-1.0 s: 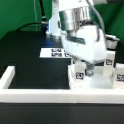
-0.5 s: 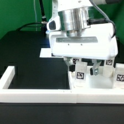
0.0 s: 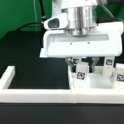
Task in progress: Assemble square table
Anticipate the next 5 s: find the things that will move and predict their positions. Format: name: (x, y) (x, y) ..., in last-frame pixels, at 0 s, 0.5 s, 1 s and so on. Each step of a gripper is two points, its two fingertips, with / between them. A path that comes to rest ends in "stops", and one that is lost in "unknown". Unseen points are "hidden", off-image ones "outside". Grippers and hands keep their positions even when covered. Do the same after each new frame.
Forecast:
white table leg with tags: (81, 75) (79, 75) (81, 75) (80, 75) (80, 75) (79, 75) (78, 75) (79, 75) stops
gripper: (75, 72)/(90, 72) (74, 72)/(81, 74) (80, 70)/(82, 74) (78, 71)/(94, 77) (72, 72)/(93, 75) (69, 71)/(86, 72) (74, 71)/(83, 73) (79, 71)/(81, 75) (82, 72)/(80, 76) (83, 70)/(81, 78) (77, 68)/(89, 75)

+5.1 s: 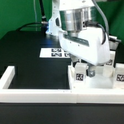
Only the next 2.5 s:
gripper: (77, 68)/(90, 75) (75, 72)/(92, 75) (76, 72)/(85, 75) (81, 71)/(82, 76) (82, 71)/(80, 76) (88, 58)/(84, 67)

